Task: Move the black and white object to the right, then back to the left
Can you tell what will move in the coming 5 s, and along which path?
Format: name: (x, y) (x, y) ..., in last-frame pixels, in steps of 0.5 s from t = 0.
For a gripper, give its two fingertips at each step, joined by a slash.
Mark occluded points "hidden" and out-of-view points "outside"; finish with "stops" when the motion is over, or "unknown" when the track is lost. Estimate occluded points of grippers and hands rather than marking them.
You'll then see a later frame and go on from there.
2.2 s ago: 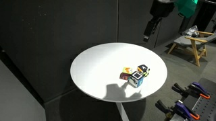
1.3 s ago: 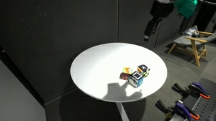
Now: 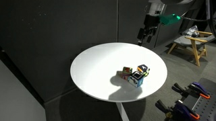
gripper: (148, 43)/(140, 46) (150, 45)/(141, 47) (149, 51)/(140, 53) (149, 54)/(140, 56) (149, 55)/(140, 56) (153, 58)/(144, 60) (153, 62)/(143, 64) (151, 65)/(142, 68) (151, 67)/(142, 70) stops

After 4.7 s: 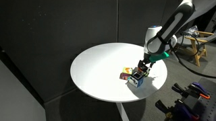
gripper: (151, 68)/(142, 70) (150, 67)/(142, 69) (152, 64)/(143, 67) (151, 63)/(142, 66) (150, 63)/(142, 67) (151, 65)/(142, 69) (151, 66)/(142, 70) (150, 67)/(142, 70) (150, 67)/(142, 70) (148, 68)/(142, 70) (146, 68)/(144, 69)

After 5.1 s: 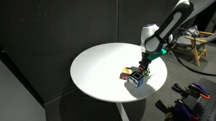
black and white soft cube with letter A: (144, 70) (145, 67) (146, 63) (149, 61) (150, 60) (150, 60) (148, 59) (148, 57) (149, 56) (151, 55) (153, 55)
gripper: (147, 68)/(145, 69) (147, 65)/(146, 65) (150, 61)/(149, 62) (152, 58)/(151, 59) (153, 57)/(153, 58) (152, 57)/(152, 58) (151, 56)/(151, 57) (150, 55)/(151, 56) (152, 53)/(152, 54) (154, 52)/(154, 52) (156, 53)/(156, 54)

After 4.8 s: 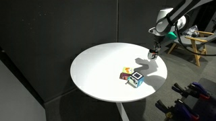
black and white soft cube with letter A: (153, 54) (153, 57) (153, 59) stops
gripper: (155, 52)/(156, 53) (156, 55)/(157, 55) (156, 57)/(156, 58) (155, 57)/(156, 59) (155, 54)/(156, 59) (155, 51)/(156, 55) (156, 47)/(157, 52) (157, 48)/(158, 53) (156, 50)/(157, 55) (154, 52)/(156, 57) (154, 54)/(155, 59)

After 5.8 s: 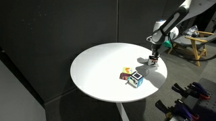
black and white soft cube with letter A: (153, 61) (153, 61) (153, 60) (152, 59) (152, 58) (152, 56) (151, 56) (149, 56) (146, 58) (145, 63) (145, 66)
gripper: (153, 55)/(154, 60) (153, 56)/(154, 61) (153, 57)/(154, 60) (153, 57)/(153, 58) (154, 55)/(154, 56) (154, 54)/(153, 55) (154, 53)/(153, 54) (151, 53)/(150, 54) (147, 55)/(147, 56) (146, 60)/(145, 61) (146, 65)/(145, 66)

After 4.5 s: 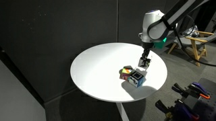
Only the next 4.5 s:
black and white soft cube with letter A: (144, 63) (145, 66) (145, 69) (145, 71) stops
gripper: (146, 60)/(145, 61) (146, 65)/(145, 66) (147, 64)/(145, 68) (148, 62)/(145, 67) (150, 60)/(147, 66) (154, 58)/(152, 64) (156, 53)/(154, 59) (161, 51)/(157, 57) (169, 50)/(165, 56) (174, 47)/(170, 52)

